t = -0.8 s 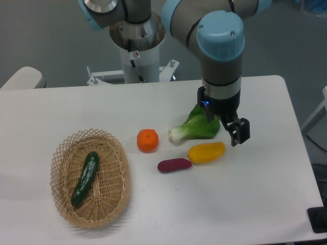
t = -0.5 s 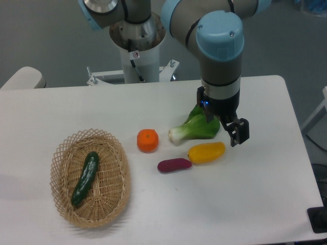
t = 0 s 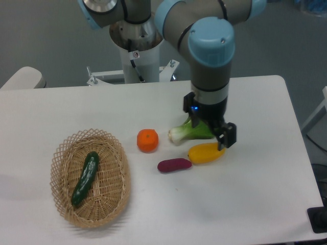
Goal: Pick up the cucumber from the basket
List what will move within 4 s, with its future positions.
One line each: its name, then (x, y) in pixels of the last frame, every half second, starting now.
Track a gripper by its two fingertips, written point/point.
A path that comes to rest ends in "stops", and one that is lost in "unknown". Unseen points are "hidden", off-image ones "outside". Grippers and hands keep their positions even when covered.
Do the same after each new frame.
dark green cucumber: (85, 179) (85, 179) (85, 179) (85, 179) (85, 179) (85, 178) (103, 178) (142, 179) (165, 179)
gripper: (221, 148)/(197, 127) (173, 153)/(145, 138) (122, 164)/(93, 156) (103, 168)/(78, 159) (99, 173)/(75, 164) (96, 174)/(83, 168) (95, 175)/(89, 172) (132, 180)/(125, 176) (203, 167)/(197, 162)

